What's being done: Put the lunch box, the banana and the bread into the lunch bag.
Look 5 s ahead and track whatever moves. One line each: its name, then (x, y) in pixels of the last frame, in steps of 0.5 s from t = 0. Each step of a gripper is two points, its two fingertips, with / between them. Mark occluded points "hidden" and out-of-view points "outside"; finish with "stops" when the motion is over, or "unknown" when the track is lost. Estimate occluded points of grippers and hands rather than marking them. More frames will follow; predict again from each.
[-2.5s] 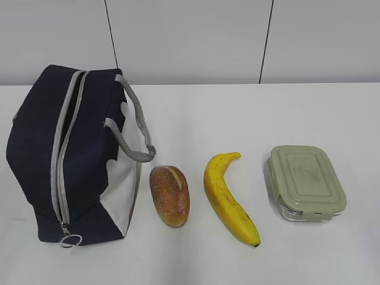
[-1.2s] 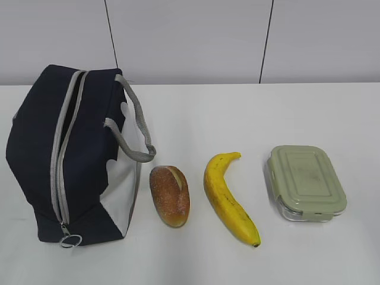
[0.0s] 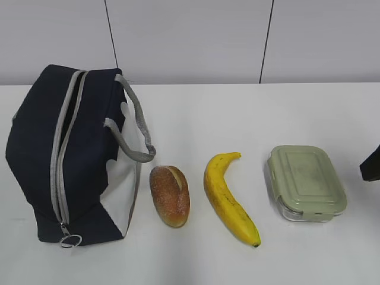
green-lidded lunch box: (306, 183) (306, 183) (306, 183) (306, 183) (306, 183) (306, 183) (306, 183) (306, 183) (303, 181) (303, 177) (289, 159)
robot's right gripper: (366, 175)/outside (368, 161)/outside (364, 170)/(378, 186) (363, 168)/(379, 187) (358, 165)/(374, 184) (337, 166)/(352, 185) (318, 168)/(332, 184) (313, 174)/(327, 191) (315, 174)/(323, 186) (313, 170)/(322, 183) (311, 150)/(321, 162)

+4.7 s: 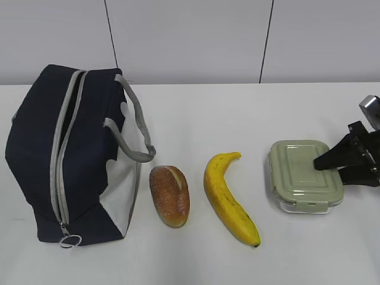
navy lunch bag: (76, 157) (76, 157) (76, 157) (76, 157) (78, 157) (90, 157) (93, 155) (96, 155) (92, 160) (89, 165) (88, 166)
green-lidded lunch box: (306, 176) (276, 146) (240, 121) (199, 102) (157, 86) (111, 91) (109, 111) (108, 129) (103, 143) (99, 158) (96, 163)
brown bread roll: (170, 196) (170, 196) (170, 196) (170, 196) (170, 196) (170, 196) (173, 195) (175, 194) (176, 193) stops
robot's left gripper: outside outside outside outside (27, 121)/(49, 115) (66, 122)/(67, 122) (70, 122)/(70, 122) (70, 121)/(71, 121) (56, 133)/(56, 133) (56, 138)/(57, 138) (56, 138)/(57, 138)
robot's right gripper: (319, 167)/(329, 180) (293, 135)/(304, 148) (260, 95)/(271, 109) (224, 55)/(236, 72) (175, 71)/(190, 87) (130, 72)/(148, 88) (148, 107)/(165, 116) (109, 120)/(127, 127) (108, 149)/(124, 156) (109, 153)/(125, 160) (108, 156)/(126, 164)

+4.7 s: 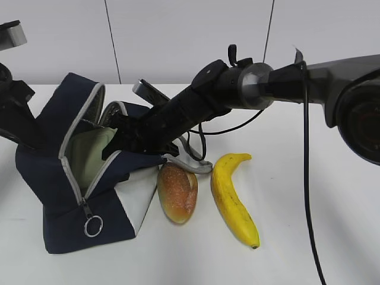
yellow banana: (231, 199) (231, 199) (231, 199) (231, 199) (231, 199) (231, 199) (231, 199) (231, 200) (238, 201) (204, 130) (144, 111)
brown bread roll: (178, 192) (178, 192) (174, 195) (171, 195) stops
robot's right gripper: (109, 156)/(125, 163) (102, 154)/(126, 165) (124, 128)/(151, 132) (132, 102)/(161, 106) (196, 117)/(226, 117) (232, 175)/(264, 173) (209, 176)/(239, 172) (211, 196)/(240, 191) (224, 202)/(238, 200) (196, 134)/(211, 133) (133, 85)/(148, 92)

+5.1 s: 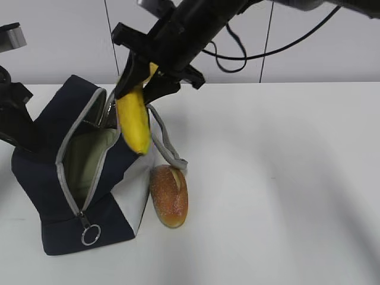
yellow banana: (134, 110) (99, 120) (88, 152) (83, 154) (80, 154) stops
robot's right gripper: (123, 92)/(138, 99) (88, 96)/(104, 106) (82, 133)/(97, 140) (72, 145)/(106, 156) (94, 115)/(131, 119) (132, 111)/(167, 109) (161, 140)/(197, 133) (157, 182)/(192, 173) (150, 170)/(185, 164) (146, 182)/(184, 177) (149, 190)/(186, 184)

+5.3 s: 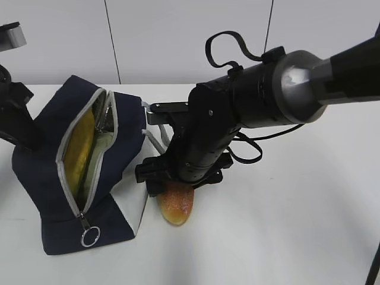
brown bread roll: (175, 195) (178, 193) (203, 185) (225, 174) (173, 127) (111, 116) (96, 134) (97, 146) (99, 144) (98, 150) (97, 157)
robot's right gripper: (151, 194)/(188, 187) (159, 198)/(188, 192) (168, 197)/(186, 191) (214, 177)/(233, 169) (147, 102)/(170, 102) (103, 108)/(125, 114) (92, 129)/(112, 136) (79, 135)/(117, 145) (79, 134)/(122, 139) (83, 132)/(122, 136) (82, 136)/(126, 139)

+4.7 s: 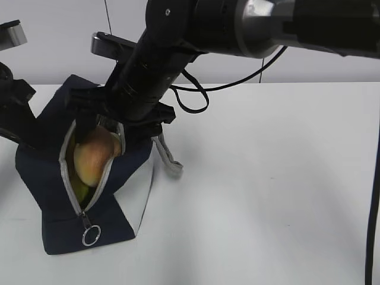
navy lunch bag: (85, 166) (85, 166) (85, 166) (85, 166) (86, 166) (112, 138) (166, 112) (188, 118) (191, 121) (191, 131) (191, 132)
yellow banana: (78, 157) (78, 156) (78, 155) (78, 154) (81, 153) (114, 142) (169, 123) (191, 120) hidden hidden hidden
brown bread roll: (97, 156) (97, 157) (97, 157) (97, 157) (100, 160) (129, 151) (178, 130) (200, 131) (210, 134) (211, 148) (211, 150)
robot's left gripper: (56, 138)/(58, 138) (56, 138)/(58, 138) (56, 138)/(58, 138) (56, 138)/(58, 138) (56, 138)/(58, 138) (87, 105)/(88, 104) (129, 62)/(130, 61) (172, 84)/(173, 83) (176, 82)/(178, 80) (172, 86)/(185, 70) (167, 103)/(182, 86)
robot's right gripper: (81, 135)/(125, 139) (87, 125)/(131, 126) (140, 115)/(176, 113) (138, 130)/(170, 131) (151, 137)/(153, 137) (169, 89)/(169, 89) (201, 57)/(201, 57) (225, 60)/(225, 60) (212, 69)/(219, 68) (198, 71)/(222, 68) (204, 46)/(229, 44)

